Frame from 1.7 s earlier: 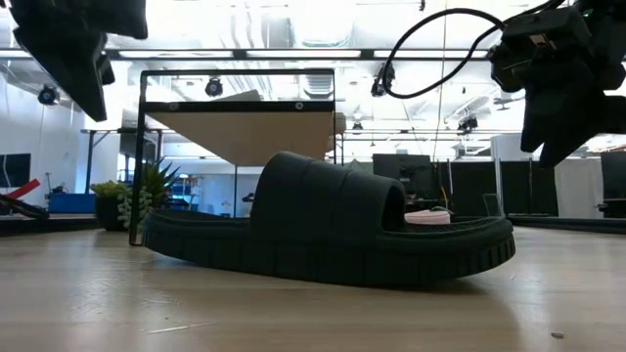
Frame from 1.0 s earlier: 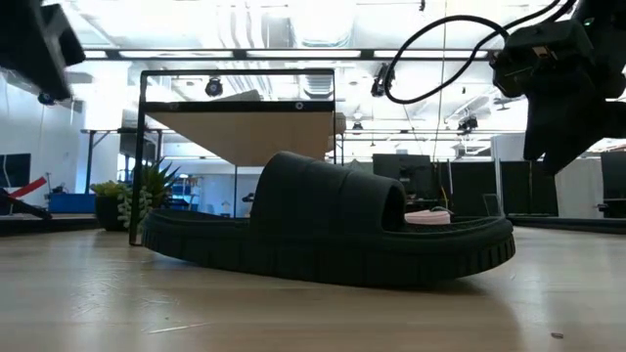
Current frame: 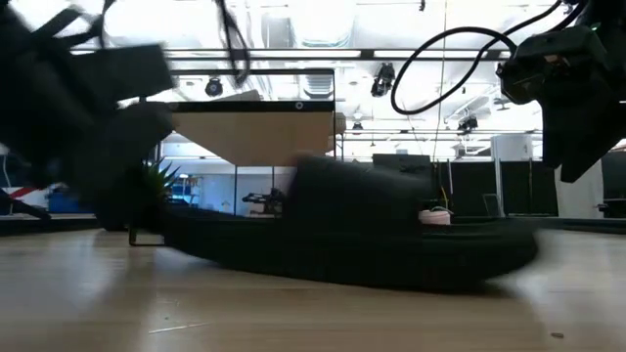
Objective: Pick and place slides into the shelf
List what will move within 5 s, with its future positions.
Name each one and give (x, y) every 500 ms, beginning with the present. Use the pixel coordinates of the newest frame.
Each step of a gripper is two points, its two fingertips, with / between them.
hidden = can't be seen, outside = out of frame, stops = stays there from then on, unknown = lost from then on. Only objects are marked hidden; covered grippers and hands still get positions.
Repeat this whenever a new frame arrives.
black slide sandal: (352, 232) (418, 233) (484, 235) (550, 237) (568, 232) (586, 227) (602, 223) (600, 222) (602, 220) (611, 216) (612, 215)
robot's left gripper: (154, 226)/(154, 226) (224, 209)/(224, 209) (116, 216)/(116, 216) outside outside outside outside outside outside outside outside
robot's right gripper: (553, 170)/(568, 181) (573, 172)/(588, 184) (601, 124)/(608, 153) (554, 77)/(559, 119) (500, 111)/(501, 114) (548, 164)/(548, 164) (609, 185)/(609, 185) outside (565, 240)/(565, 240) (582, 156)/(582, 156) outside

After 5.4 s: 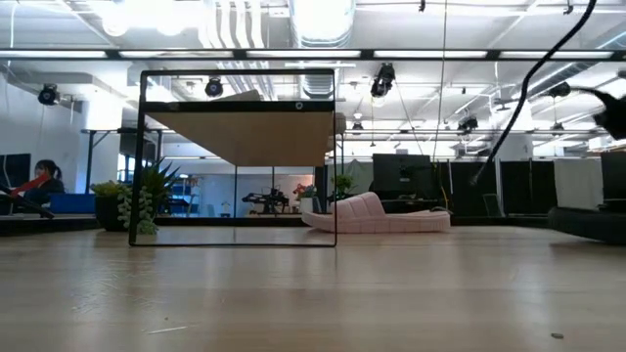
black slide sandal: (612, 215) (598, 217) (588, 218) (582, 218) (577, 219) (571, 219) stops
black slide sandal: hidden hidden hidden hidden hidden hidden hidden (5, 220) (146, 236) (182, 241) (217, 239)
robot's right gripper: outside outside outside outside outside (534, 26)/(548, 53) (550, 51)/(571, 84) (549, 36)/(570, 75) (549, 31)/(573, 69) (547, 29)/(571, 69) outside/(539, 45)

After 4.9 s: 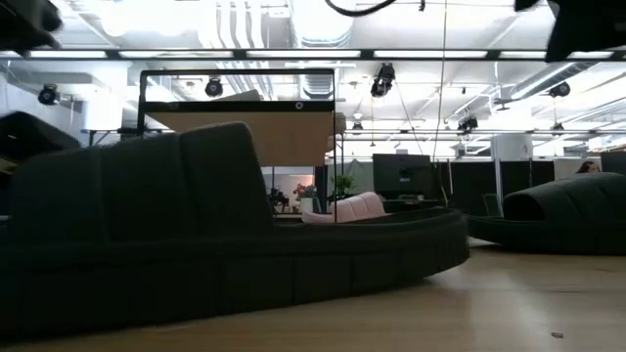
black slide sandal: (184, 241) (337, 227) (445, 231) (453, 231) (460, 232) (459, 233) (452, 194) (543, 47) (492, 113) (446, 165) (415, 186)
robot's left gripper: outside (77, 216)/(77, 216) (198, 229)/(198, 229) (215, 202)/(215, 202) (145, 186)/(145, 186) (108, 189)/(108, 189) (101, 197)/(101, 197) (75, 177)/(75, 177) (106, 64)/(106, 64) (143, 51)/(143, 51) (152, 69)/(152, 69)
robot's right gripper: (530, 19)/(555, 61) outside/(502, 36) outside/(524, 35) (493, 45)/(537, 98) (441, 88)/(490, 139) (418, 158)/(455, 189) (409, 135)/(410, 136) (510, 15)/(510, 15) (455, 93)/(455, 93) (434, 151)/(434, 151) (402, 159)/(402, 159)

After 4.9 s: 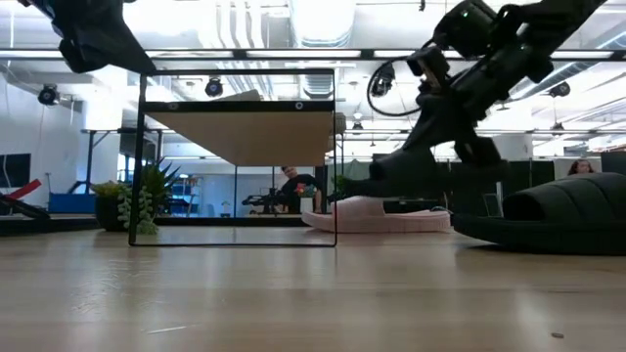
black slide sandal: (570, 219) (570, 219) (570, 219) (570, 219) (570, 219) (570, 219) (570, 219) (568, 219) (552, 218) (518, 215) (476, 209)
black slide sandal: (423, 178) (389, 211) (381, 218) stops
robot's left gripper: (151, 67)/(151, 67) (143, 85)/(143, 85) (124, 85)/(124, 85) (116, 91)/(116, 91) (109, 97)/(109, 97) (103, 104)/(103, 104) stops
robot's right gripper: (406, 150)/(406, 150) (372, 191)/(372, 191) (366, 196)/(371, 202) (366, 180)/(377, 194) (431, 153)/(445, 166) (516, 132)/(539, 145) (579, 149)/(610, 160) (577, 181)/(607, 194) (556, 184)/(561, 186) (494, 183)/(494, 183) (440, 177)/(440, 177)

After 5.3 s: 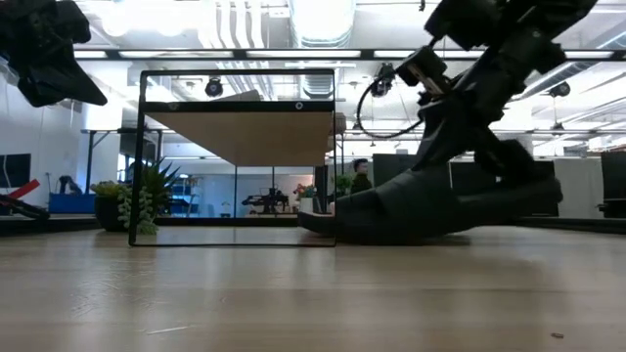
black slide sandal: (438, 206) (404, 203) (405, 206) (405, 211) (402, 218) stops
wooden shelf with black metal frame: (238, 156) (224, 155) stops
robot's left gripper: (103, 103)/(103, 103) (103, 103)/(103, 103) (103, 103)/(103, 103) (103, 103)/(103, 103) (103, 103)/(103, 103) (103, 103)/(103, 103) (102, 99)/(102, 99) (112, 108)/(112, 108) (126, 117)/(126, 117) (131, 142)/(131, 142) (139, 140)/(139, 140)
robot's right gripper: (417, 171)/(417, 171) (382, 166)/(382, 166) (381, 166)/(381, 166) (382, 185)/(384, 186) (373, 173)/(389, 188) (414, 168)/(429, 179) (490, 171)/(491, 171) (498, 175)/(498, 175) stops

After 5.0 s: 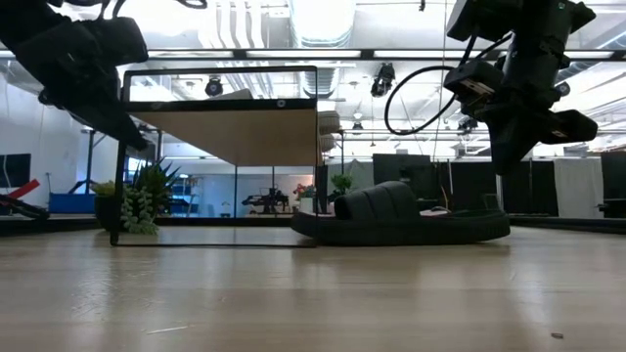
black slide sandal: (399, 219) (399, 219) (399, 219) (399, 219) (399, 219) (394, 219) (366, 219) (354, 219) stops
black slide sandal: (381, 217) (381, 217) (381, 217) (381, 217) (381, 217) (381, 217) (380, 217) (379, 217) (371, 217) (347, 217) (347, 217)
robot's right gripper: (500, 175)/(500, 175) (503, 176)/(503, 176) (523, 181)/(523, 181) (533, 218)/(533, 218) (519, 232)/(519, 232) (500, 240)/(500, 240) (464, 230)/(464, 230) (487, 234)/(487, 234) (466, 229)/(466, 229) (445, 231)/(445, 231) (470, 212)/(470, 212)

